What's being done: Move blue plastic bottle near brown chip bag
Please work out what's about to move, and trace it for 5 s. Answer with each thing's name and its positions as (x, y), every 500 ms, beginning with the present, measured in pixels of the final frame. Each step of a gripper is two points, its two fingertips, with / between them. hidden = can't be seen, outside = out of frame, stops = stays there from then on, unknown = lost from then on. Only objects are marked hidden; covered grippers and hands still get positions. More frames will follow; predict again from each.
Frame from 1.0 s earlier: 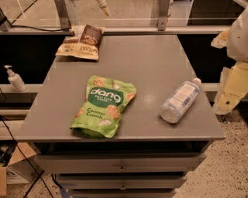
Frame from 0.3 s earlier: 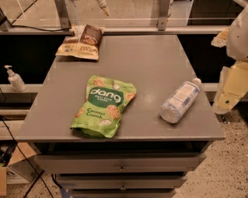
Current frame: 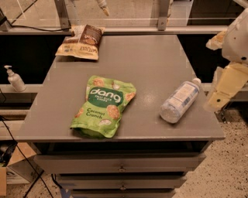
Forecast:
robot gripper with yellow fingers: (210, 109)/(207, 46) (205, 108)/(203, 46) (196, 108)/(193, 45) (181, 112)/(171, 51) (176, 112)/(165, 53) (178, 111)/(166, 54) (179, 113)/(166, 57) (186, 118)/(173, 65) (193, 124)/(179, 73) (189, 119)/(181, 89) (186, 116)/(180, 95)

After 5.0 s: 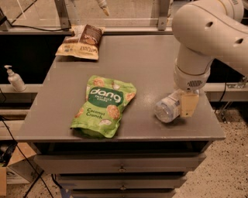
clear plastic bottle with blue label: (179, 102) (178, 86) (171, 66) (167, 65) (163, 64) (158, 60) (149, 50) (136, 49) (122, 48) (116, 50) (111, 51)
robot gripper with yellow fingers: (186, 116)/(180, 95) (181, 99)/(178, 78) (172, 80)/(173, 61) (168, 79)/(169, 60) (163, 78)/(165, 59) (158, 73)/(160, 55) (149, 63)/(151, 45) (137, 61)/(139, 44) (124, 59)/(127, 44) (118, 61)/(120, 45) (113, 61)/(115, 46)

